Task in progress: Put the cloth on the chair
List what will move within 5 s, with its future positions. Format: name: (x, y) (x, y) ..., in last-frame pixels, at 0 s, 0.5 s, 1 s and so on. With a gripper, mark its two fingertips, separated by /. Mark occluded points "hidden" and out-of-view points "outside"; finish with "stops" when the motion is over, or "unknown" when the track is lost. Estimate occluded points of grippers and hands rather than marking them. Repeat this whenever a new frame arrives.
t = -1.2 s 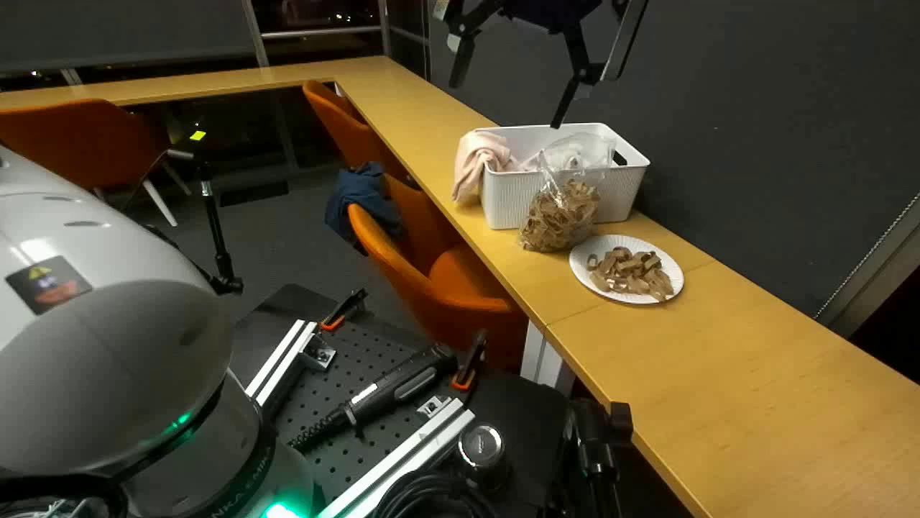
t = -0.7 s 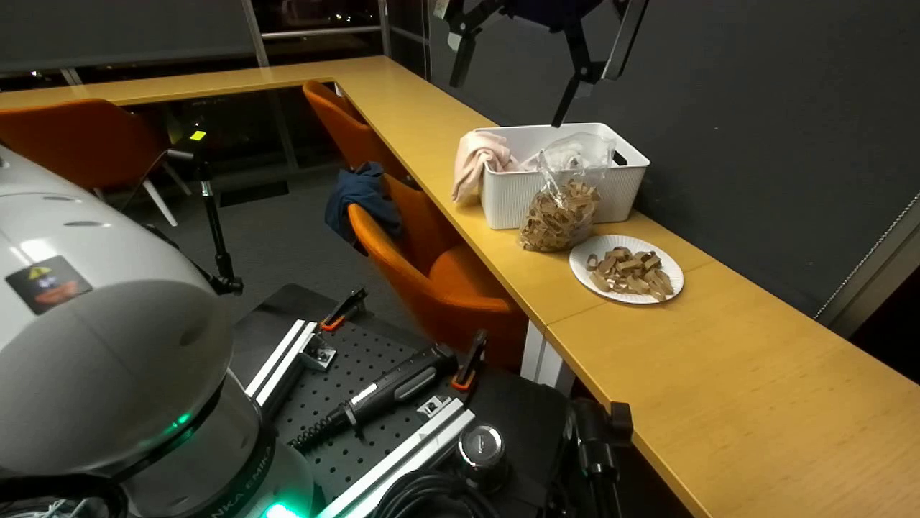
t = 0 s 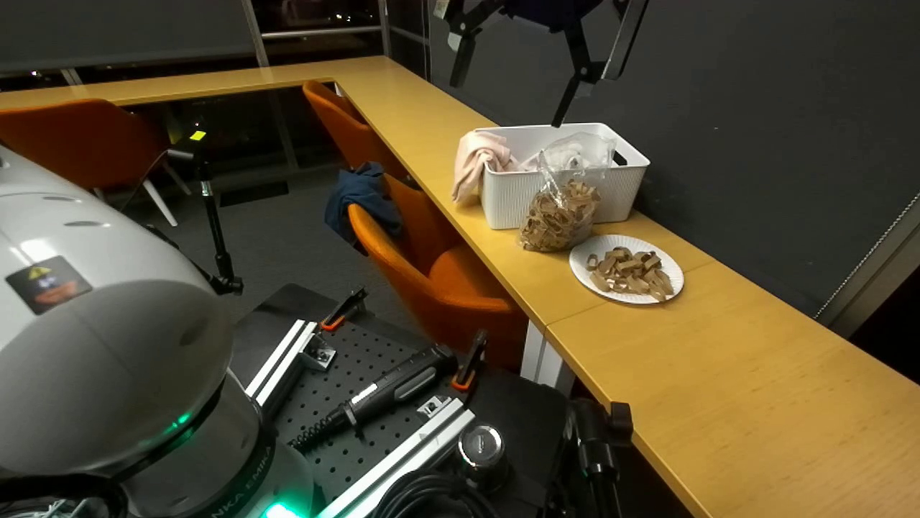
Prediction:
gripper: (555, 126)/(463, 91) (553, 81)/(466, 63) (548, 40)/(478, 42) (548, 94)/(490, 96) (524, 121)/(477, 126) (513, 111)/(471, 121) (482, 131)/(443, 139) (461, 126)/(426, 135) (485, 97)/(451, 109) (506, 121)/(473, 130) (513, 137)/(480, 142)

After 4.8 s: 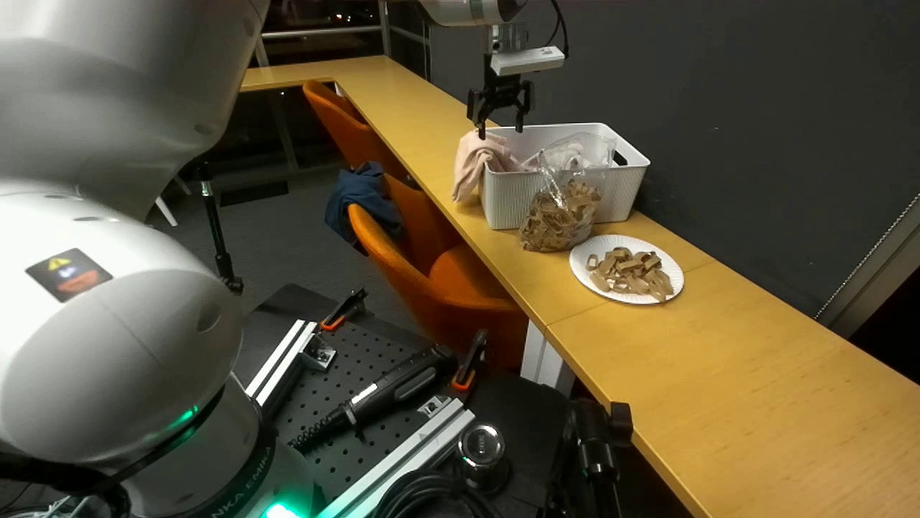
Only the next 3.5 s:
pale pink cloth: (482, 164) (482, 164) (482, 164) (482, 166) (479, 166) (454, 159) (390, 195) (361, 199)
gripper: (518, 132)/(484, 139) (498, 139)/(467, 143) (497, 148)/(468, 152) (485, 147)/(472, 149) (477, 143)/(476, 143) (429, 130)/(427, 130) (354, 132)/(352, 132) (303, 151)/(298, 152)

